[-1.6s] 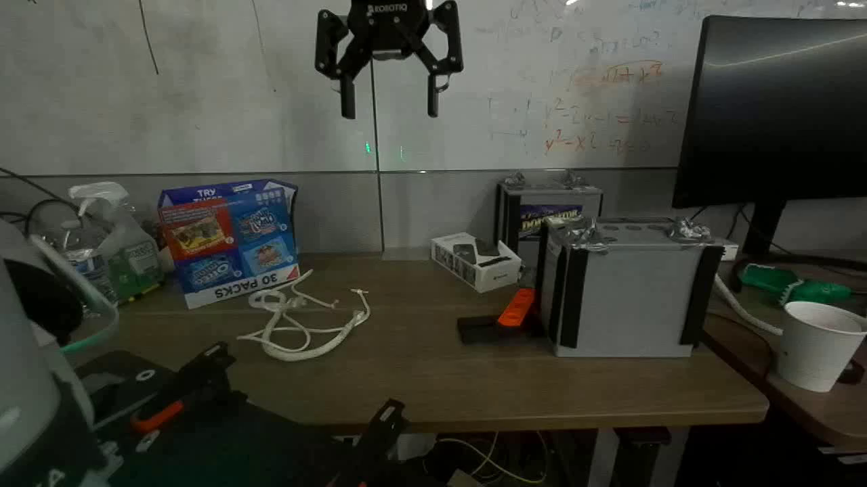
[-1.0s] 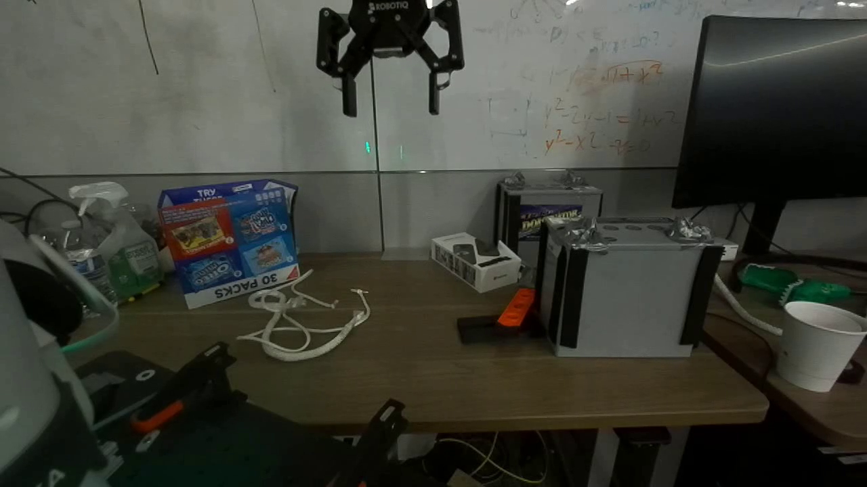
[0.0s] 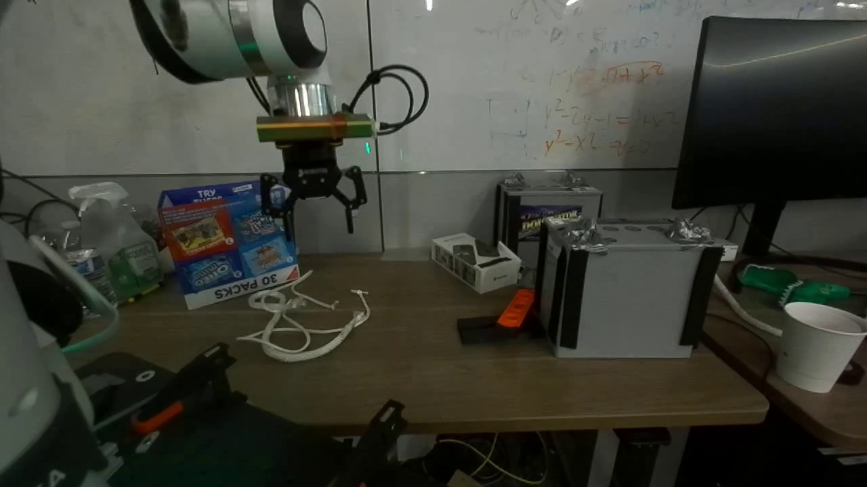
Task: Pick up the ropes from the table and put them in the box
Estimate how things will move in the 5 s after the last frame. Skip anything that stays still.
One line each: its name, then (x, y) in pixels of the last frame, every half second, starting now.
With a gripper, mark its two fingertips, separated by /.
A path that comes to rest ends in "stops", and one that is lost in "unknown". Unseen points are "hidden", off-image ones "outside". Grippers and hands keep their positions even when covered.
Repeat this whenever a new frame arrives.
white ropes: (303, 321) (303, 321) (303, 321) (303, 321) (303, 321) (305, 321) (310, 321) (315, 322) (320, 322) (328, 321) (337, 319)
gripper: (350, 231)/(294, 239) (336, 262)/(288, 273) (329, 281)/(284, 293) (316, 288)/(273, 299) (306, 292)/(263, 303) (310, 300)/(268, 313) (325, 298)/(285, 312) (332, 300)/(292, 313) (335, 302)/(297, 313) (328, 305)/(312, 309) (324, 300)/(317, 301)

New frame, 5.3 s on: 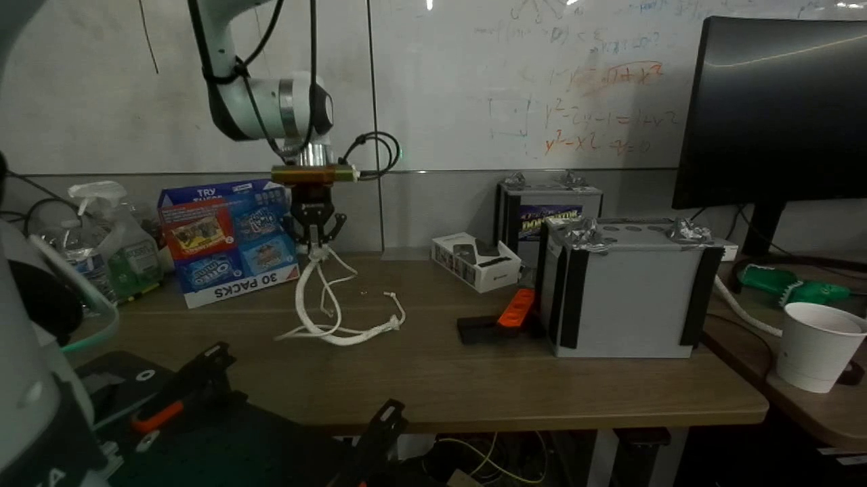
white ropes: (335, 303) (312, 232) (281, 168) (238, 113) (219, 93) (198, 103) (199, 132) (207, 172) (211, 215) (206, 231) (205, 237)
gripper: (321, 264)/(314, 264) (306, 167)/(299, 167) (281, 59)/(275, 58) outside outside (177, 3)/outside (191, 44)/(189, 39) (217, 99)/(214, 94) (217, 147)/(214, 143) (196, 175)/(193, 171) (191, 181)/(187, 178)

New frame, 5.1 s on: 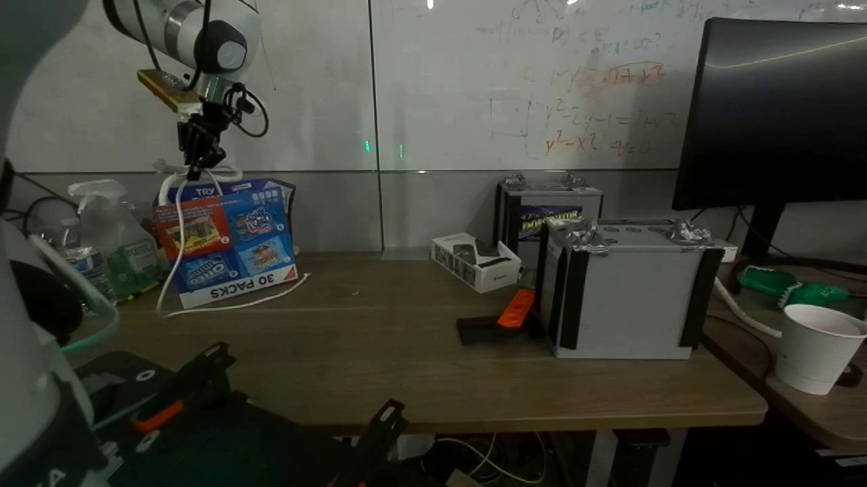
white ropes: (206, 237) (214, 242) (214, 262) stops
gripper: (194, 181)/(190, 177) (217, 183)/(209, 176) (231, 177)/(211, 163) (228, 184)/(204, 170) (243, 239)/(215, 226) (236, 282)/(200, 266) (248, 304)/(217, 285) (234, 319)/(206, 297) (212, 324)/(187, 302) (191, 317)/(168, 293) (183, 309)/(164, 285)

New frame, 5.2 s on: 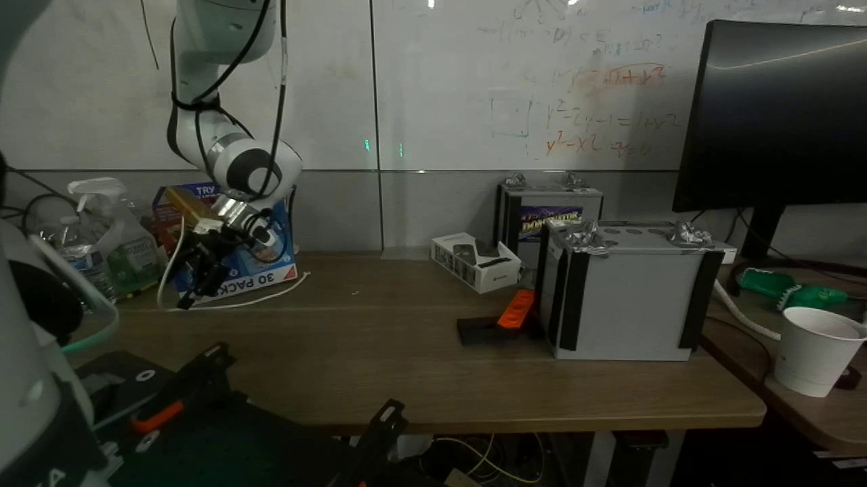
white ropes: (213, 262) (213, 262) (214, 262) (217, 254) (223, 240) (228, 226) (236, 202) (246, 172) (253, 157) stops
gripper: (183, 309)/(164, 284) (181, 308)/(164, 285) (171, 304)/(164, 295) (170, 296)/(170, 295) (182, 259)/(181, 258) (200, 162)/(200, 161) (219, 70)/(218, 70) (232, 22)/(231, 21) outside outside outside

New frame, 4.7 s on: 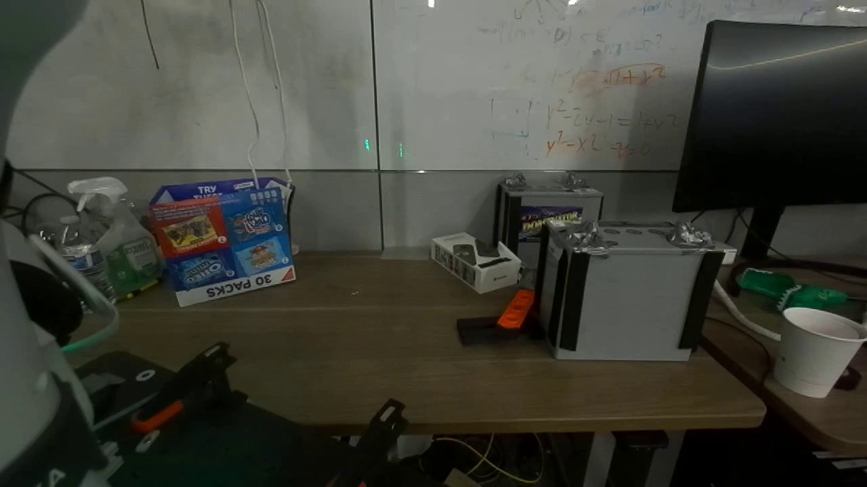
white ropes: (253, 154) (254, 153) (253, 154) (239, 159) (199, 170) (179, 179) hidden hidden hidden hidden hidden
gripper: outside outside outside outside (140, 20)/(140, 19) (141, 26)/(140, 25) (150, 31)/(145, 25) (171, 25)/(164, 16) outside/(239, 1) (301, 26)/(294, 38) (285, 68)/(251, 86)

